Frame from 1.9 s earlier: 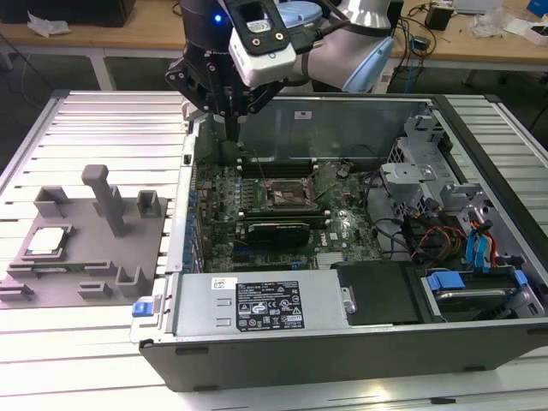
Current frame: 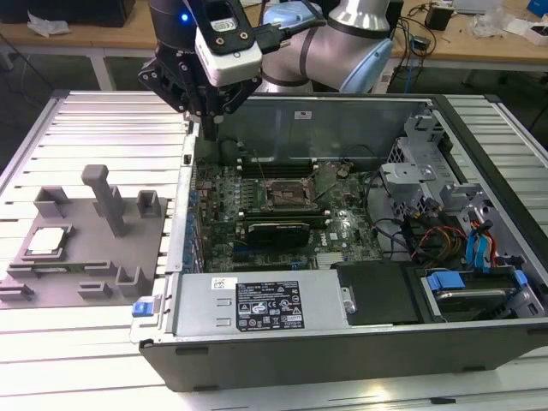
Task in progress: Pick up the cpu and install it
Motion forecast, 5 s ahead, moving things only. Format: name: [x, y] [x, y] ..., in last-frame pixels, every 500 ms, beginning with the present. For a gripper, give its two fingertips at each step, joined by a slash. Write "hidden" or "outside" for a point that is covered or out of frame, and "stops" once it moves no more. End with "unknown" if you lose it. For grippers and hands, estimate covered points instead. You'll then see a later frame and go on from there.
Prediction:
gripper: [213, 141]/[213, 141] [208, 141]/[207, 141] [202, 142]/[202, 142] [196, 142]/[196, 142] [189, 142]/[189, 142] [183, 142]/[182, 142] [176, 142]/[176, 142] [166, 142]/[165, 142] [156, 142]/[155, 142] [148, 142]/[148, 142] [139, 142]/[138, 142]

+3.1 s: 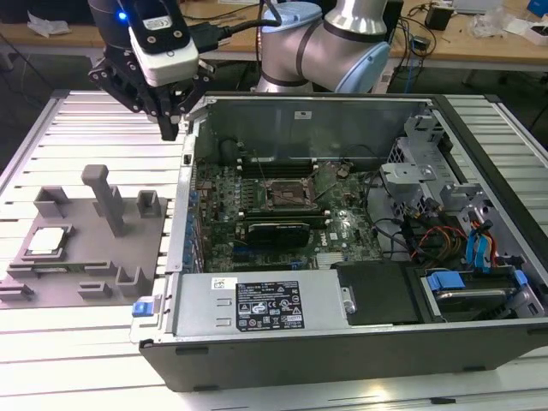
gripper: [174, 142]/[173, 142] [164, 142]/[163, 142] [154, 142]/[154, 142] [146, 142]/[146, 142] [137, 142]/[137, 142] [131, 143]/[130, 143] [122, 143]/[121, 143] [110, 143]/[110, 143] [103, 144]/[103, 144] [95, 146]/[94, 146] [90, 147]/[89, 147]

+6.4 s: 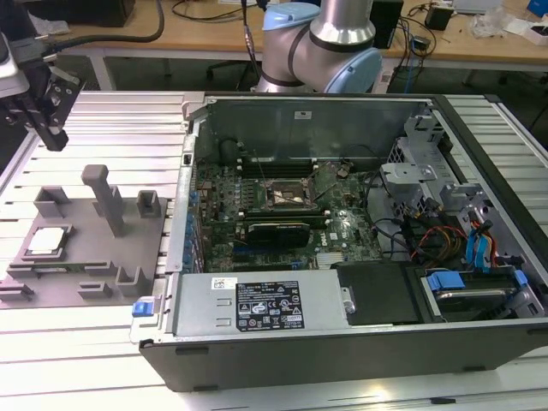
gripper: [65, 153]/[64, 153] [60, 156]/[60, 156] [56, 160]/[56, 160] [50, 165]/[50, 165] [48, 170]/[47, 170] [45, 174]/[44, 174] [42, 179]/[42, 179] [43, 183]/[43, 183] stops

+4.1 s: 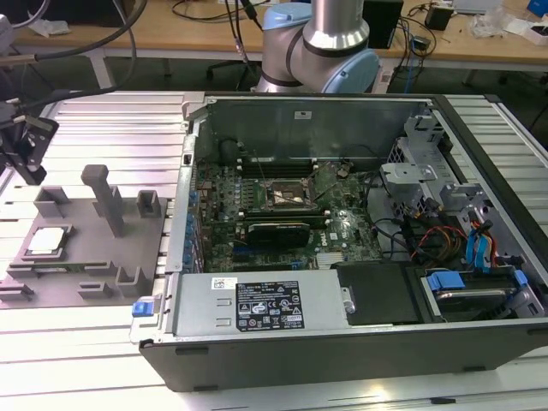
gripper: [44, 185]/[44, 185] [45, 185]/[44, 185] [44, 186]/[44, 186] [43, 188]/[42, 188] [42, 189]/[41, 189] [41, 193]/[41, 193] [40, 197]/[40, 197] [39, 199]/[39, 199] [37, 201]/[37, 201] [36, 202]/[35, 202] [34, 204]/[34, 204]

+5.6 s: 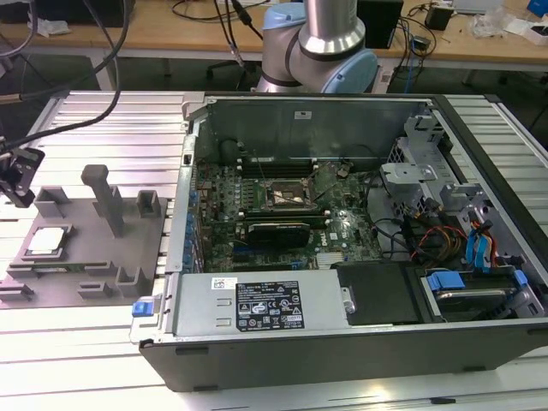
gripper: [33, 207]/[33, 207] [35, 213]/[35, 213] [38, 217]/[38, 217] [41, 222]/[40, 222] [42, 227]/[42, 227] [43, 233]/[43, 233] [45, 236]/[45, 236] [47, 238]/[46, 238] [48, 239]/[47, 239] [50, 239]/[45, 239] [58, 239]/[37, 239]

